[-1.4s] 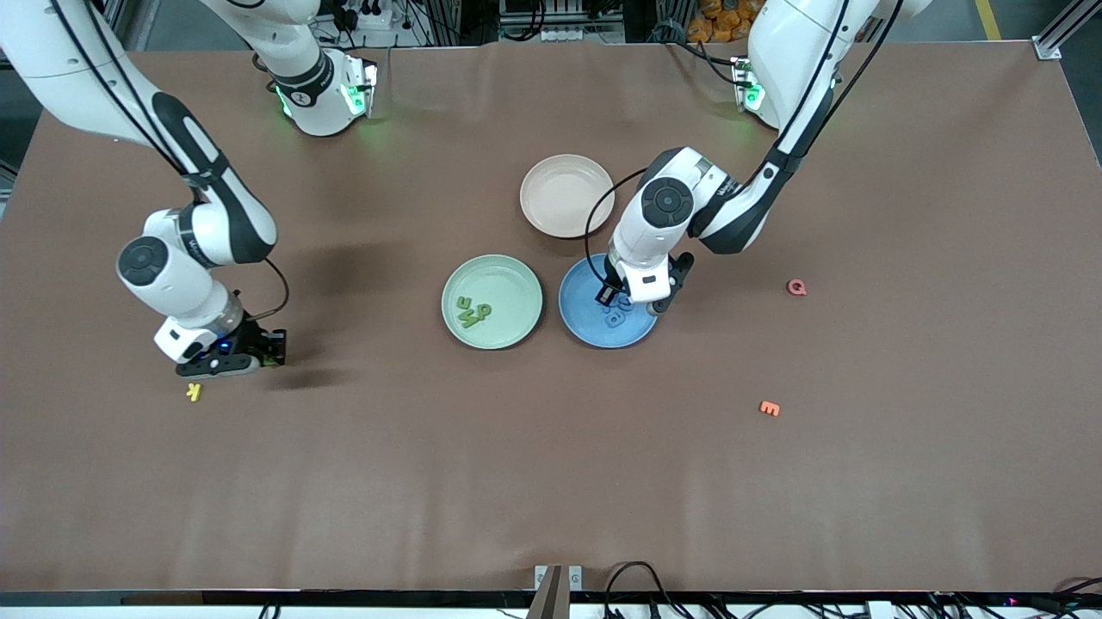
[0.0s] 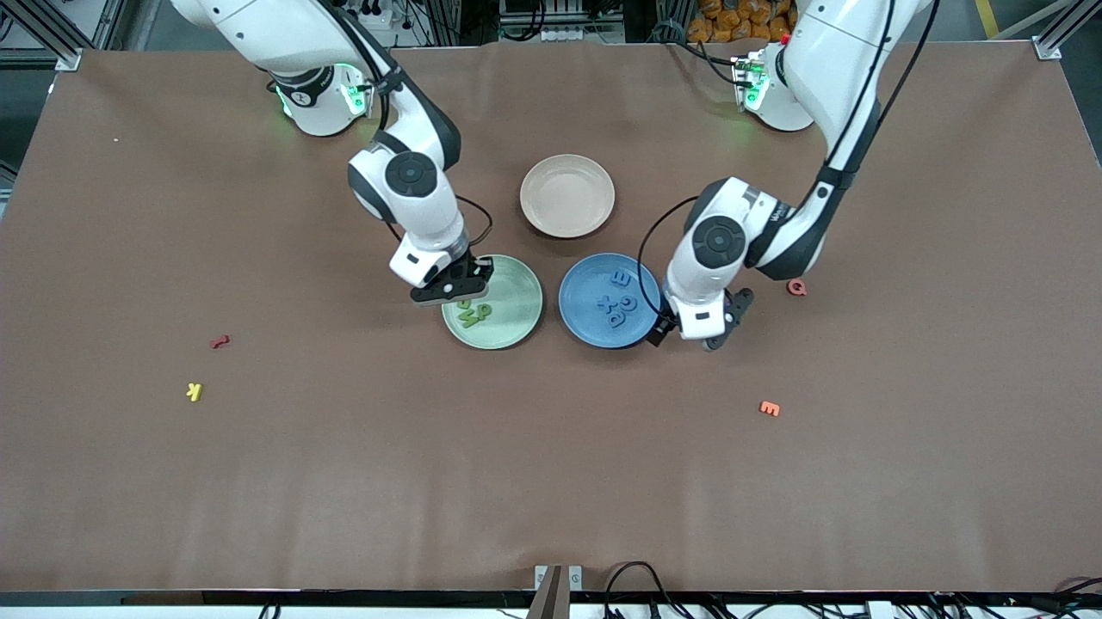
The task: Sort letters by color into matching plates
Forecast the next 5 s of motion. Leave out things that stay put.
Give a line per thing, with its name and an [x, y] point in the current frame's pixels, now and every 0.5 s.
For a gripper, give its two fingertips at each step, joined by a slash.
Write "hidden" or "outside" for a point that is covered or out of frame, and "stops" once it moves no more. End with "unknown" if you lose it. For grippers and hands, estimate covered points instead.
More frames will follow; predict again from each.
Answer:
robot's left gripper: [656, 336]/[680, 301] [711, 355]/[740, 321] [773, 358]/[809, 329] [800, 351]/[843, 329] [818, 332]/[865, 314] [840, 307]/[892, 292] [858, 274]/[913, 261] [876, 244]/[936, 233] [900, 224]/[963, 216] [900, 220]/[964, 212] [904, 216]/[968, 208]
robot's right gripper: [457, 295]/[474, 292] [457, 291]/[484, 287] [433, 302]/[478, 297] [342, 348]/[389, 344] [259, 368]/[308, 367] [186, 373]/[236, 374] [146, 370]/[198, 372] [98, 329]/[158, 331] [46, 313]/[116, 314] [1, 286]/[81, 286] [37, 272]/[112, 272]

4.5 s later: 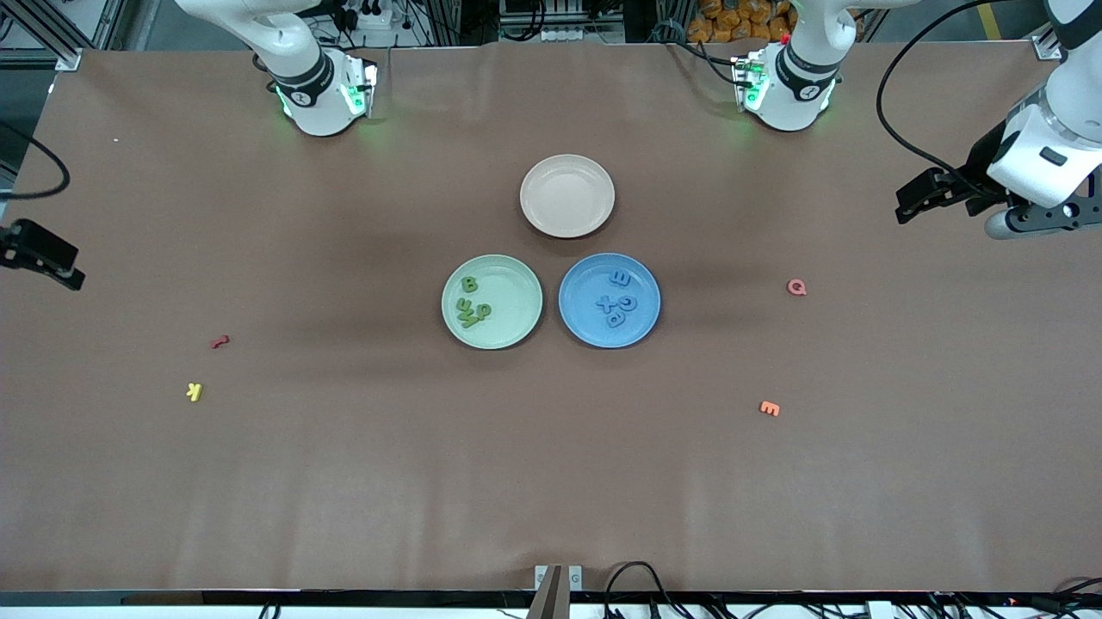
robot's left gripper: [901, 219]/[965, 211] [904, 216]/[969, 208] [917, 217]/[982, 208] [923, 211]/[989, 207] [917, 210]/[985, 206] [932, 210]/[1001, 206] [938, 215]/[1006, 209] [951, 236]/[1018, 229] [970, 236]/[1039, 229] [982, 237]/[1051, 227] [982, 239]/[1050, 231]
robot's right gripper: outside/[79, 283] [41, 272]/[115, 272] [63, 271]/[136, 271] [60, 260]/[135, 258] [62, 261]/[137, 260] [62, 262]/[136, 263] [63, 262]/[137, 263] [67, 264]/[140, 265] [74, 266]/[147, 266] stops

